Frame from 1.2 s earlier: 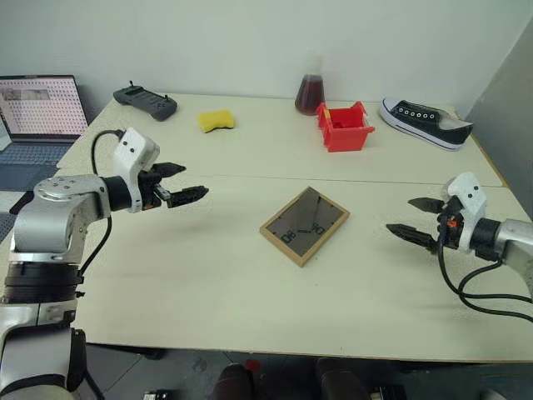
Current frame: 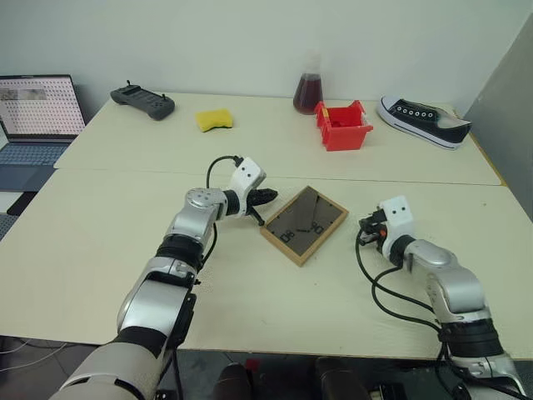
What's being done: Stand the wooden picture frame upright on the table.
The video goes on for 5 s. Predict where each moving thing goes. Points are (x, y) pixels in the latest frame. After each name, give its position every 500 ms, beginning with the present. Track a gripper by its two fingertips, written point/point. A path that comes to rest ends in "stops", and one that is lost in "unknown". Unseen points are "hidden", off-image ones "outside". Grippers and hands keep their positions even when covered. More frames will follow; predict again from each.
wooden picture frame: (304, 226) (296, 240) (287, 258) (277, 276) (276, 275) (273, 273) (272, 271) (279, 227) (284, 193) (282, 194) (286, 203)
left gripper: (277, 195)/(276, 192) (262, 219)/(260, 215) (240, 244)/(238, 239) (218, 269)/(216, 263) (238, 283)/(234, 281) (260, 290)/(255, 294) (280, 296)/(275, 302) (282, 256)/(277, 262) (283, 224)/(279, 230) (283, 226)/(278, 232) (282, 231)/(278, 237)
right gripper: (359, 224)/(361, 221) (345, 226)/(346, 222) (335, 231)/(337, 227) (326, 236)/(327, 233) (321, 253)/(322, 250) (311, 264)/(312, 260) (303, 273)/(302, 268) (302, 223)/(307, 213) (294, 186)/(307, 168) (282, 196)/(302, 169) (333, 200)/(348, 170)

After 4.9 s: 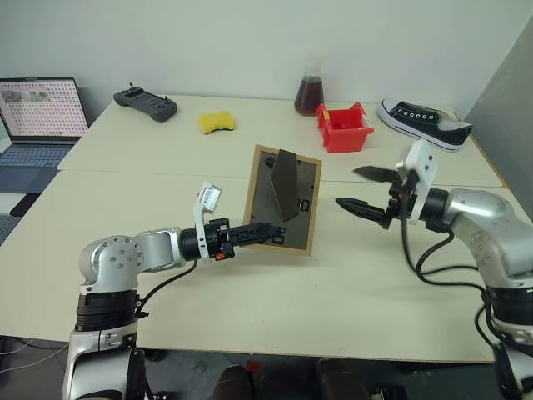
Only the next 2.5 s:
wooden picture frame: (283, 200) (297, 214) (304, 218) (305, 218) (298, 208) (291, 198)
left gripper: (281, 229)/(277, 235) (287, 238)/(282, 244) (291, 235)/(284, 244) (288, 229)/(277, 238) (275, 228)/(257, 223) (261, 227)/(236, 207)
right gripper: (336, 200)/(352, 170) (323, 202)/(332, 168) (323, 203)/(322, 178) (318, 203)/(317, 192) (302, 216)/(305, 206) (286, 229)/(294, 219)

